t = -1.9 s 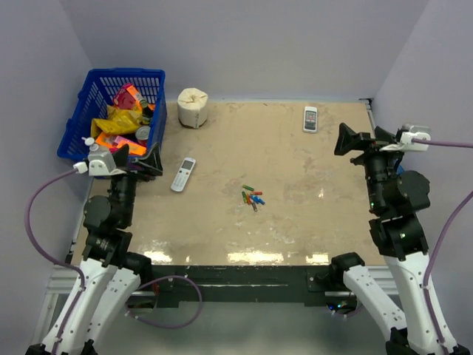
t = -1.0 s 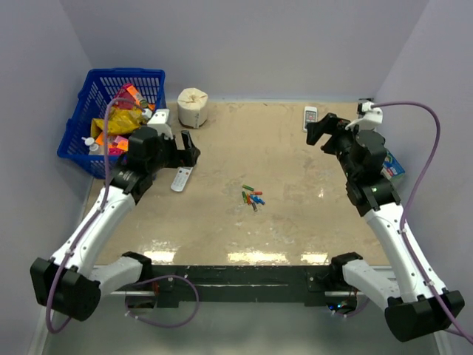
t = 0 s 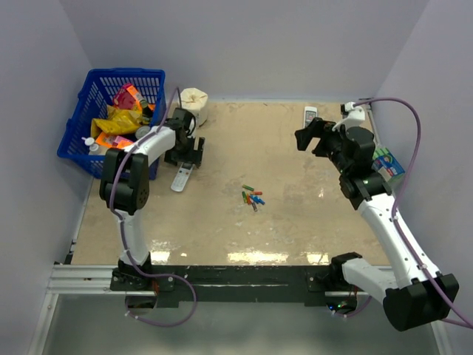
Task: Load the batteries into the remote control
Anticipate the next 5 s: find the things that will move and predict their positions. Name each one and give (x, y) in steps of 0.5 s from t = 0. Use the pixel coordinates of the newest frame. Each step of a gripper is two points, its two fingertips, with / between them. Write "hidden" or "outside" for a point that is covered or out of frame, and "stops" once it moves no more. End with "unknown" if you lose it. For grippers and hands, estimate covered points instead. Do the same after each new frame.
white remote control: (183, 175) (184, 175) (197, 162) (214, 146) (218, 149) (222, 151) (222, 155) (223, 157) (226, 160) stops
robot's left gripper: (178, 165)/(198, 167) (181, 169)/(195, 171) (194, 167)/(204, 168) (214, 135)/(220, 138) (222, 132)/(222, 139) (225, 137)/(223, 144) (226, 139)/(223, 147) (226, 143)/(224, 153) (230, 146)/(228, 156) stops
robot's right gripper: (297, 132)/(321, 135) (294, 136)/(318, 138) (291, 135)/(315, 136) (269, 154)/(286, 144) (251, 169)/(260, 148) (238, 177)/(242, 154) (238, 172)/(245, 144) (229, 165)/(233, 144) (221, 168)/(223, 151) stops

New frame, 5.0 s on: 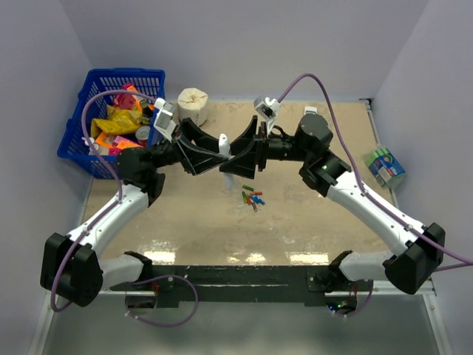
white remote control: (227, 161) (228, 161) (229, 162) (230, 165) (233, 158) (236, 154) (235, 154) (234, 154) (227, 134) (235, 154) (234, 165)
robot's left gripper: (230, 147)/(228, 158) (231, 147)/(229, 157) (232, 146)/(231, 156) (214, 127)/(224, 145) (202, 140)/(218, 156) (222, 158)/(240, 172) (224, 158)/(238, 165) (233, 159)/(237, 162) (219, 139)/(224, 143) (227, 158)/(229, 164) (232, 166)/(233, 172)
robot's right gripper: (219, 168)/(221, 153) (215, 177)/(217, 162) (215, 172)/(217, 160) (216, 160)/(221, 154) (223, 146)/(231, 148) (233, 139)/(241, 146) (236, 138)/(243, 146) (235, 136)/(245, 147) (243, 141)/(266, 122) (239, 167)/(242, 135) (235, 174)/(233, 156)

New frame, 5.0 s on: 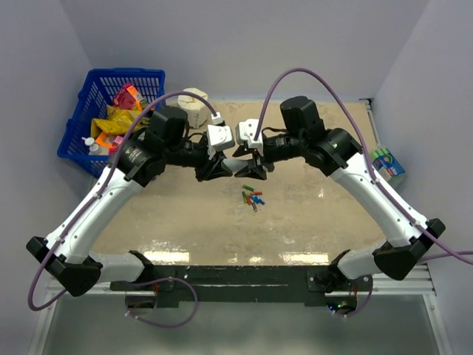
white remote control: (234, 165) (232, 166) (234, 166) (231, 144) (231, 138) (230, 139) (229, 142) (226, 143) (220, 147) (214, 154) (216, 154)
white battery cover: hidden hidden hidden (225, 134) (228, 127) (227, 128) (226, 130) (223, 131) (218, 138) (215, 148) (217, 148)
robot's left gripper: (232, 166)/(233, 172) (231, 167)/(232, 173) (210, 141)/(222, 165) (202, 150)/(218, 167) (222, 150)/(228, 165) (234, 144)/(237, 160) (242, 147)/(243, 158) (243, 151)/(243, 156) (228, 148)/(231, 153) (220, 163)/(225, 167) (223, 164)/(227, 168)
robot's right gripper: (235, 174)/(233, 156) (232, 171)/(232, 166) (229, 173)/(229, 167) (223, 143)/(225, 138) (226, 134)/(227, 128) (226, 136)/(225, 131) (224, 139)/(224, 134) (223, 140)/(222, 134) (223, 148)/(230, 123) (232, 159)/(242, 127) (225, 163)/(230, 137)

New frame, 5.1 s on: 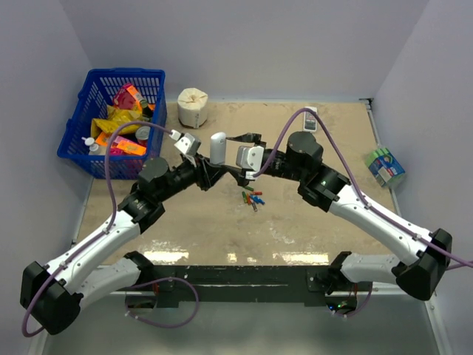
white remote control: (217, 154) (218, 153) (217, 151) (216, 151) (215, 153) (214, 158) (213, 165) (211, 169) (211, 169) stops
white battery cover: (218, 148) (219, 148) (219, 145) (218, 145) (216, 148) (216, 152) (214, 160) (212, 163) (212, 164) stops
robot's left gripper: (224, 163)/(228, 167) (225, 164)/(229, 167) (225, 162)/(229, 166) (223, 163)/(228, 166) (220, 165)/(224, 167) (220, 168)/(224, 171) (218, 176)/(223, 179) (215, 180)/(219, 182) (215, 181)/(219, 183) (214, 183)/(218, 185) (212, 185)/(217, 187)
robot's right gripper: (222, 164)/(226, 138) (220, 159)/(224, 138) (219, 158)/(222, 138) (219, 154)/(220, 139) (220, 148)/(220, 145) (219, 147)/(219, 147) (217, 151)/(217, 151) (218, 172)/(219, 156) (216, 172)/(217, 155) (215, 173)/(215, 158) (214, 174)/(214, 162)

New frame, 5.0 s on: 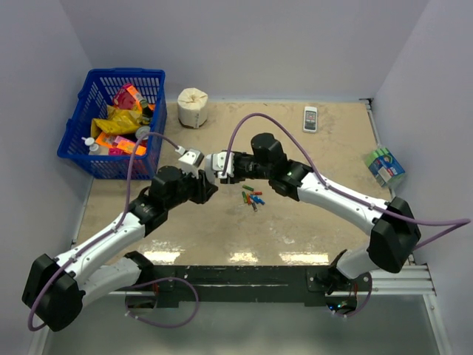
white remote control: (210, 172) (208, 174) (207, 175) (207, 174) (207, 173) (207, 173) (205, 176) (203, 178) (207, 189) (206, 197) (195, 177)
white battery cover: (211, 167) (209, 169) (208, 169) (208, 169) (208, 168) (208, 168) (207, 171) (206, 173) (217, 184) (236, 195) (236, 195)
robot's left gripper: (212, 185)/(217, 187) (209, 187)/(214, 189) (208, 188)/(213, 190) (208, 188)/(213, 189) (209, 187)/(214, 188) (209, 187)/(214, 189) (207, 191)/(212, 193) (202, 192)/(207, 194) (206, 202)/(211, 203) (206, 207)/(211, 208) (197, 187)/(202, 188)
robot's right gripper: (214, 174)/(214, 162) (212, 178)/(212, 177) (213, 185)/(214, 169) (212, 179)/(214, 161) (211, 179)/(213, 162) (211, 177)/(212, 163) (211, 175)/(212, 168) (212, 176)/(212, 172) (218, 181)/(219, 178) (224, 182)/(224, 180) (225, 175)/(231, 168)

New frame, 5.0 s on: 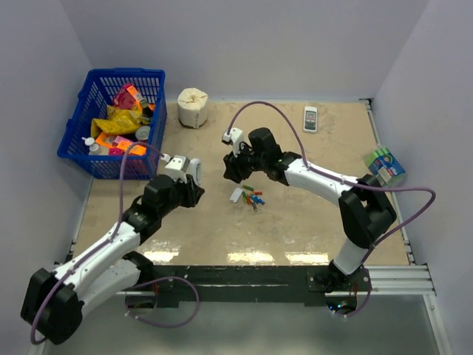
robot's right gripper: (225, 176)/(230, 168) (248, 177)/(263, 171) (253, 185)/(272, 177) (260, 188)/(262, 187) (257, 195)/(258, 194) (254, 187)/(257, 185) (249, 187)/(253, 184) (243, 192)/(246, 190) (241, 193)/(245, 191) (240, 195)/(244, 194) (239, 198)/(242, 196)

